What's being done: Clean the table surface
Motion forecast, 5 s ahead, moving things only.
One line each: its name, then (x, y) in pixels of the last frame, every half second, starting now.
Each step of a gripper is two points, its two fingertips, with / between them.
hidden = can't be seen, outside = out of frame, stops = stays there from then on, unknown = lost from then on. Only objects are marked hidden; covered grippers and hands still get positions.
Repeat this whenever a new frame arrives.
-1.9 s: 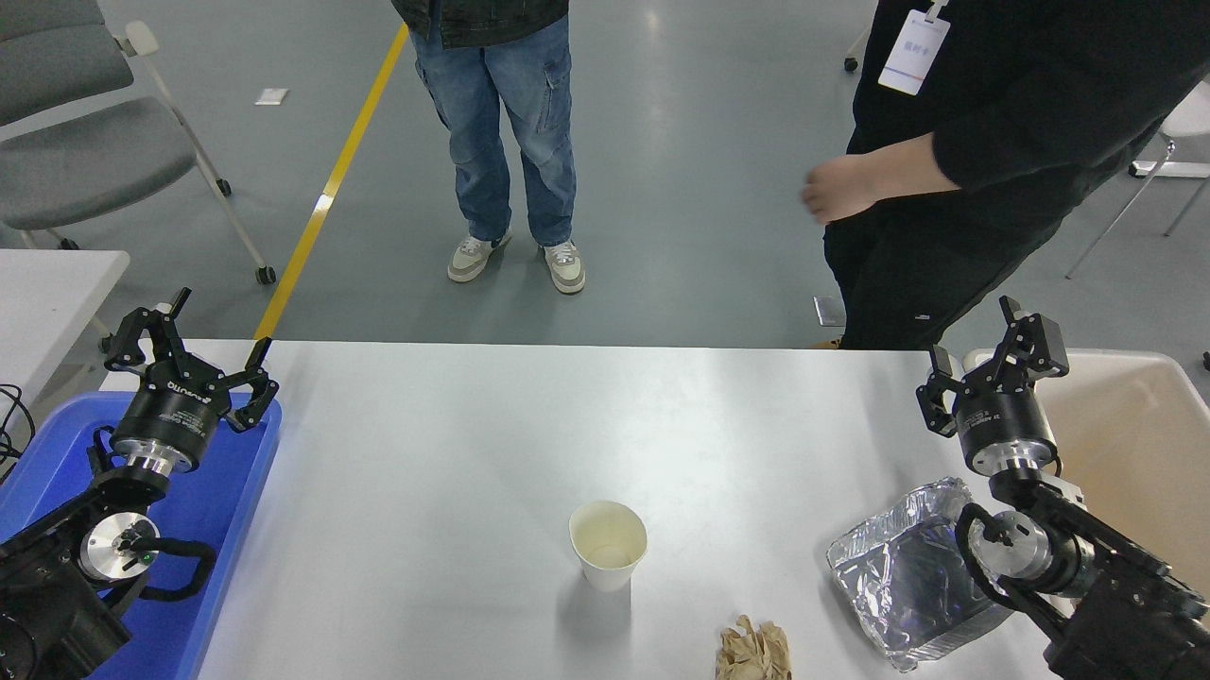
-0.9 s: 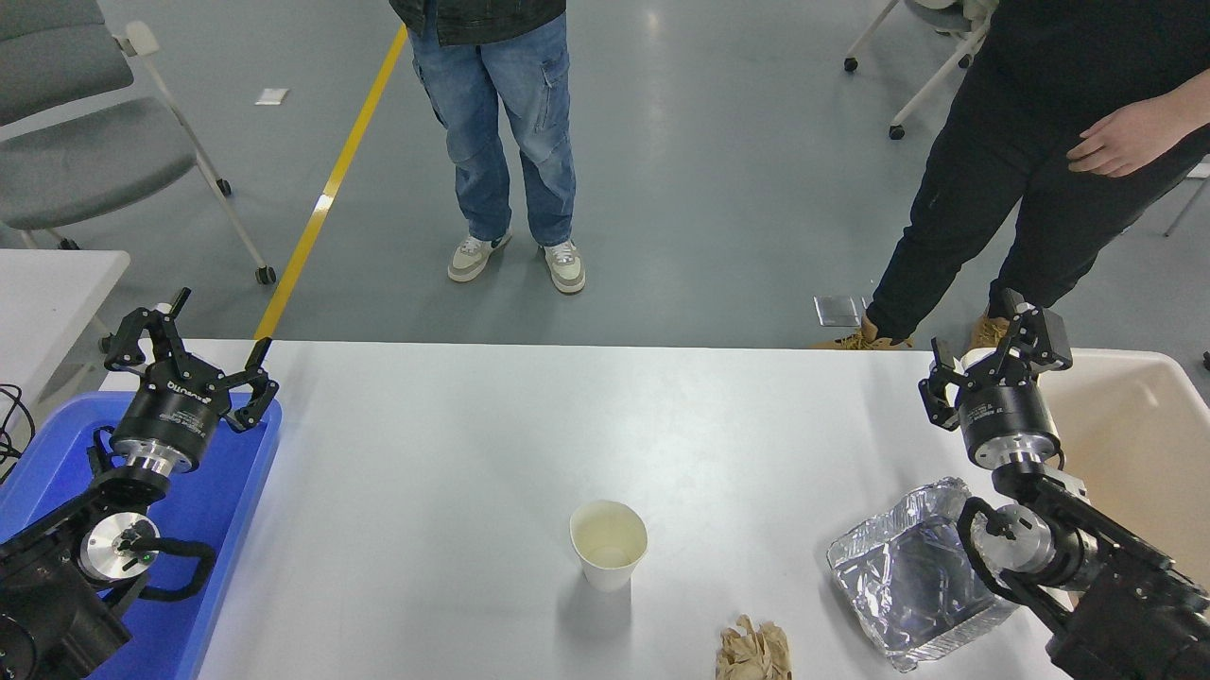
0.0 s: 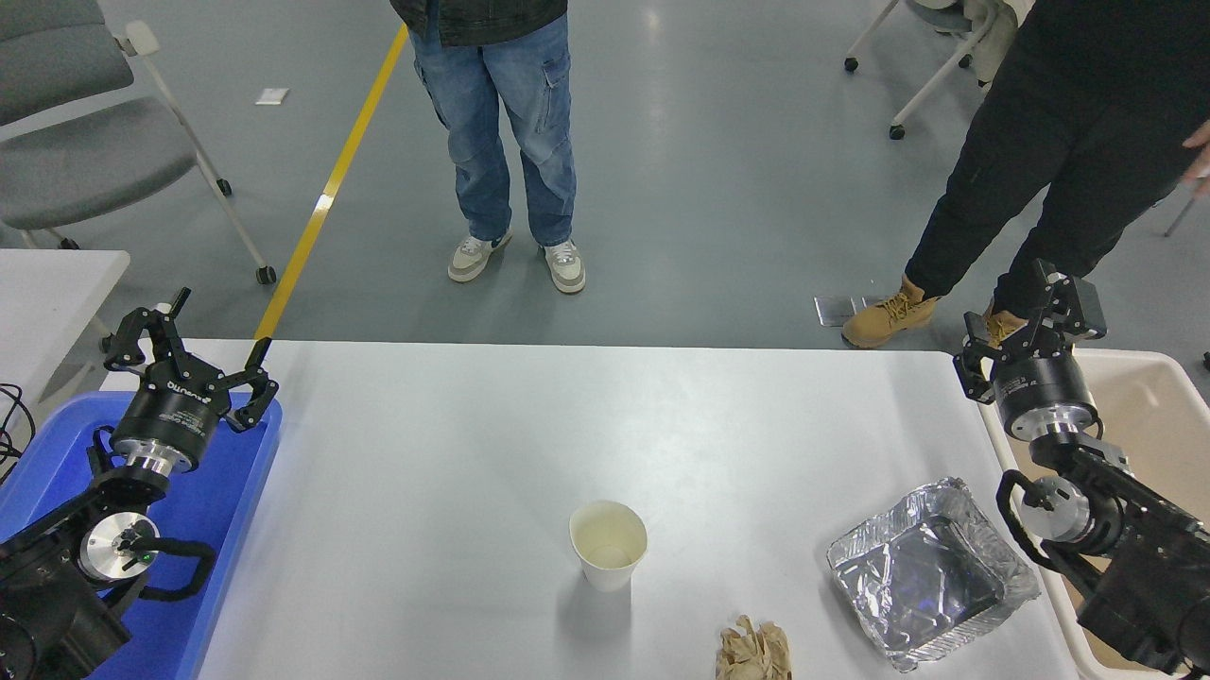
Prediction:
robot's right gripper: (1044, 257)/(978, 304) (1072, 179)/(1018, 240) (1012, 136)/(1002, 207) (945, 130)/(985, 181) (761, 193)/(826, 203) (648, 306)/(713, 287) (661, 462)/(717, 423) (601, 511)/(655, 477) (595, 511)/(646, 482) (613, 533)/(663, 503) (631, 544)/(677, 513)

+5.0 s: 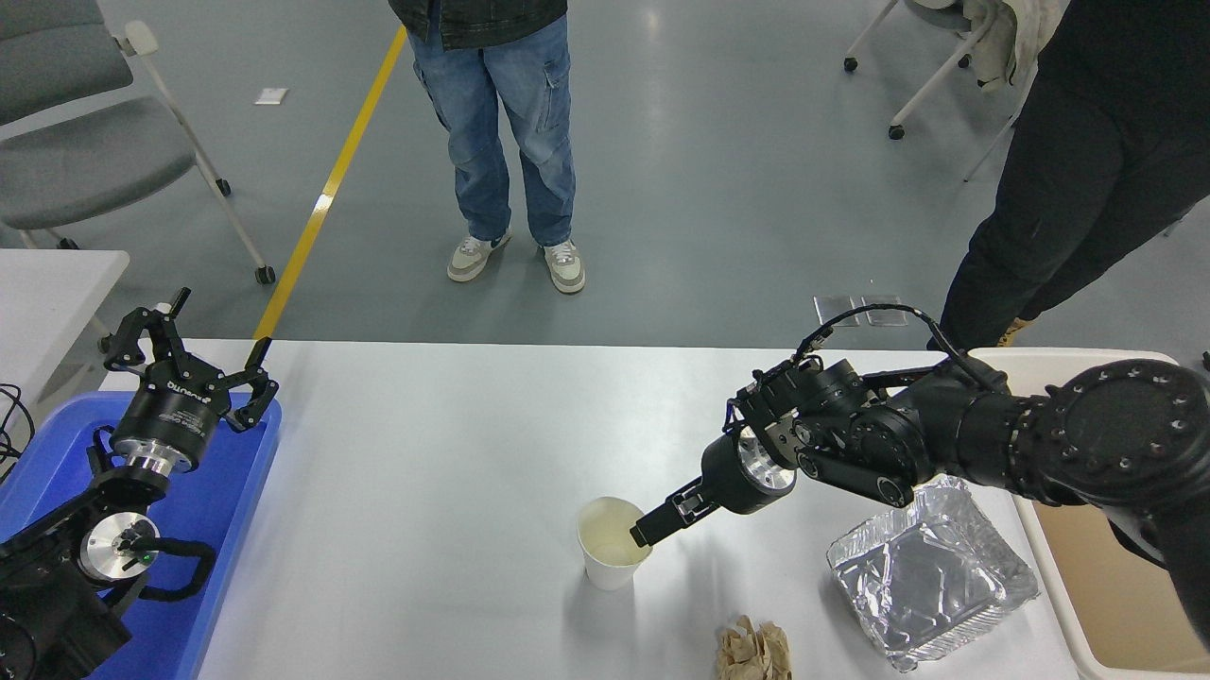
white paper cup: (613, 540) (616, 542) (633, 559) (578, 468) (553, 340) (637, 177) (858, 147) (1058, 217) (1176, 304) hidden hidden
robot's right gripper: (631, 544)/(676, 514) (642, 553)/(651, 545) (651, 554)/(651, 554) (624, 498)/(624, 498) (560, 365)/(560, 365) (668, 182)/(668, 182) (899, 158)/(899, 158) (1088, 226)/(1088, 226) outside outside outside

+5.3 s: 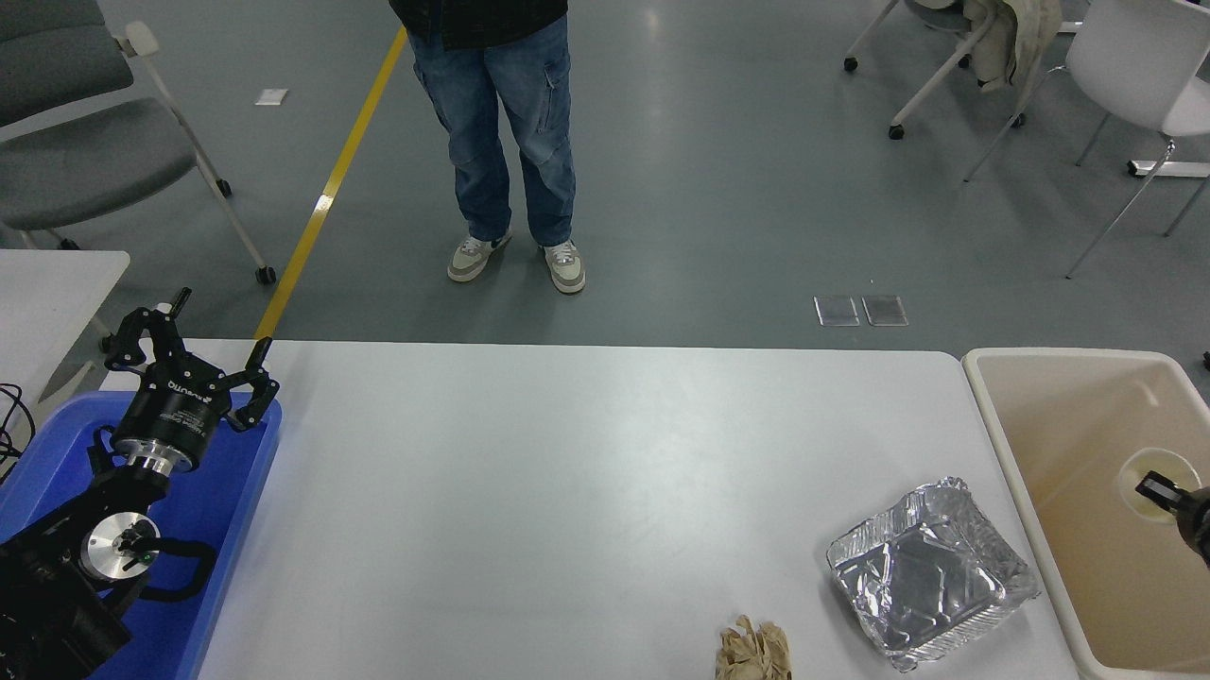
white paper cup: (1155, 485) (1140, 512) (1083, 559) hidden hidden hidden hidden hidden hidden hidden hidden
robot's right gripper: (1174, 503)/(1174, 503) (1156, 527)/(1161, 531) (1125, 495)/(1194, 543) (1151, 410)/outside outside outside outside/(1136, 63) (1064, 67)/(984, 136) (1001, 177)/(932, 234) (988, 239)/(921, 288) (1003, 225)/(930, 271)

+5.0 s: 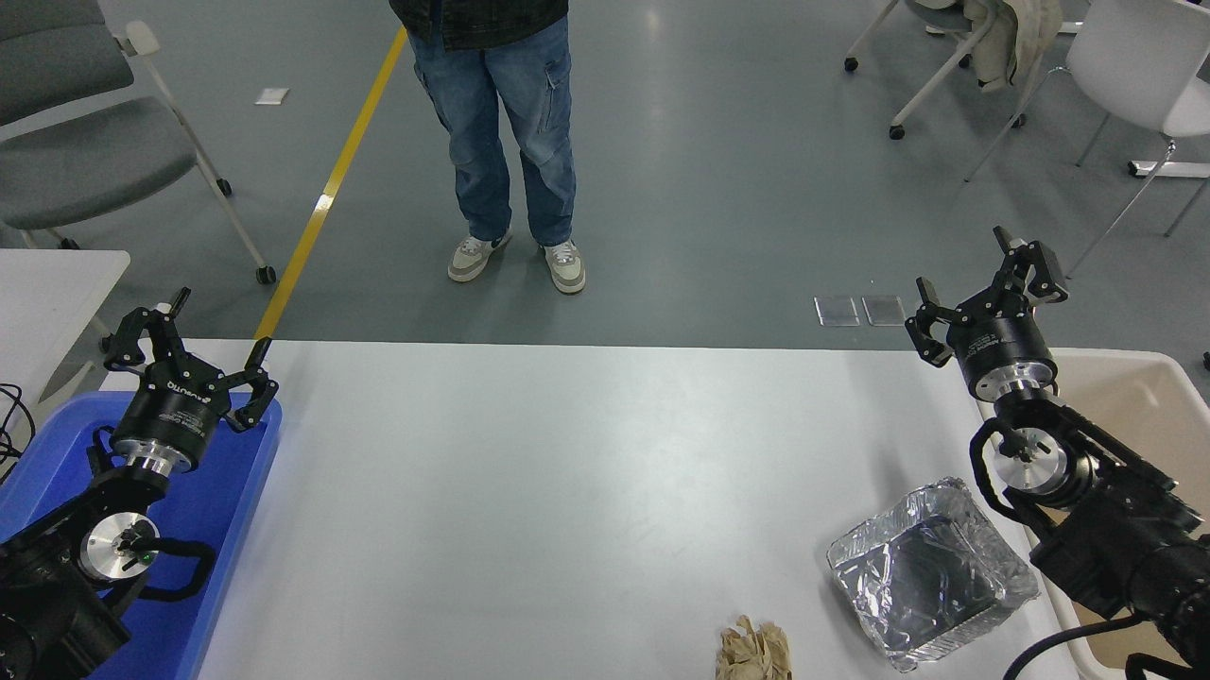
aluminum foil tray: (930, 572) (930, 572) (930, 572) (930, 572) (930, 572) (930, 572) (930, 572) (930, 572) (930, 572) (931, 570) (919, 544)
robot's right gripper: (1003, 225)/(930, 271) (1031, 191)/(961, 245) (1057, 161)/(1016, 231) (1043, 186)/(1060, 245) (1026, 266)/(1090, 284) (1010, 404)/(1073, 385) (994, 524)/(1044, 491) (979, 556)/(1026, 526) (953, 561)/(991, 538) (968, 554)/(968, 554) (965, 555)/(965, 555)

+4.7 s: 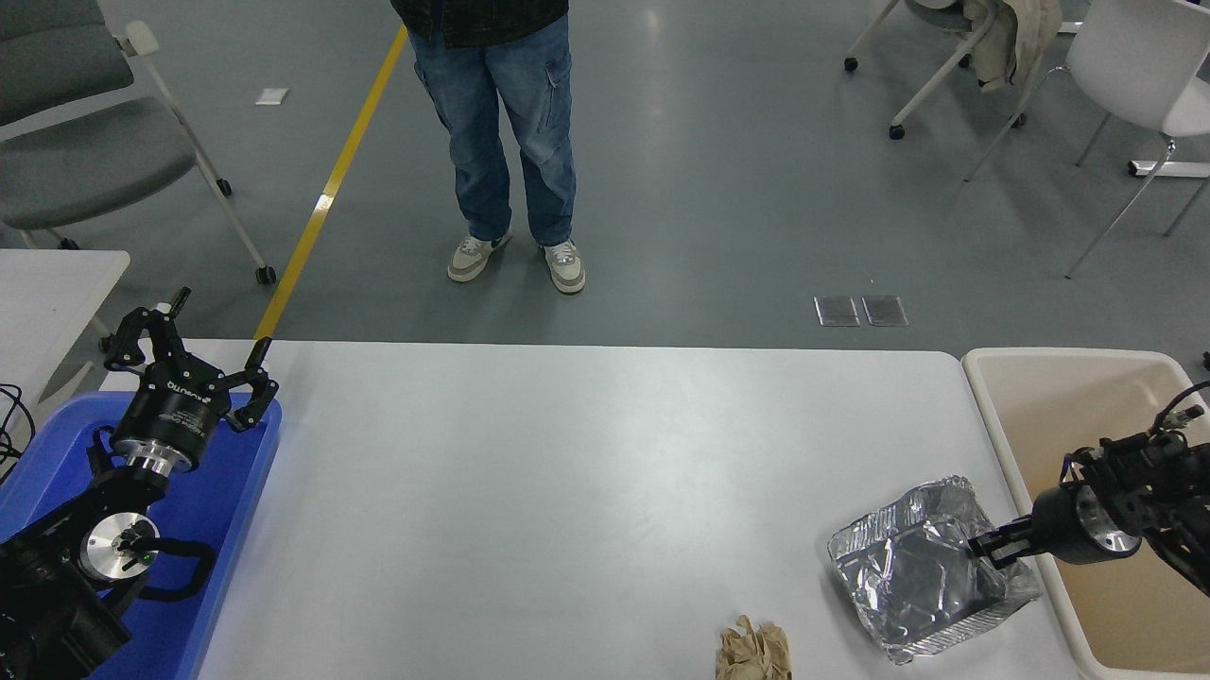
aluminum foil tray: (932, 569) (908, 524) (894, 432) (897, 315) (949, 247) (1060, 265) (1158, 308) (1193, 335) (1192, 384) (1183, 450) (1160, 495)
robot's right gripper: (969, 555)/(969, 555) (948, 536)/(948, 536) (935, 443)/(935, 443) (938, 329)/(938, 329) (994, 271)/(994, 271) (1116, 293)/(1116, 293) outside outside outside outside outside

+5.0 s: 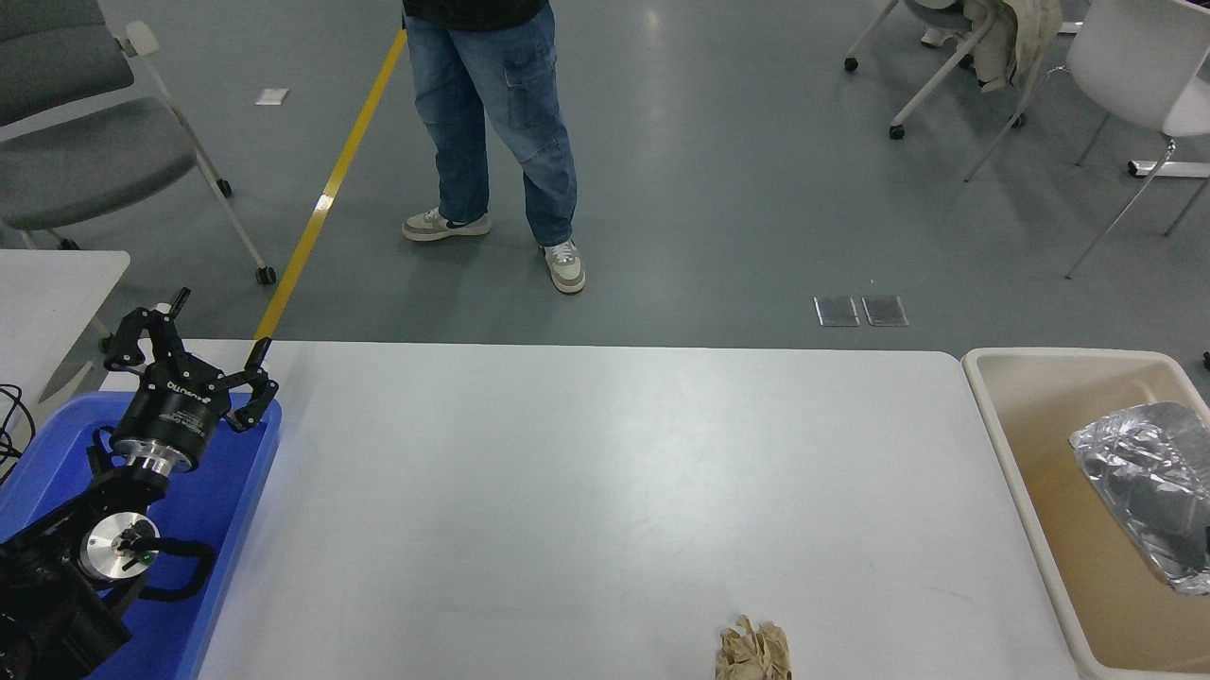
aluminum foil tray: (1161, 495) (1138, 510) (1107, 528) hidden hidden hidden hidden hidden hidden hidden hidden
robot's right gripper: outside (1190, 577)/(1190, 577) (1178, 553)/(1207, 597) (1176, 508)/outside outside outside outside/(1165, 50) (1108, 6)/(1054, 94) (1063, 38)/(1014, 119) (1083, 34)/(1027, 114) (1058, 65)/(1014, 143)

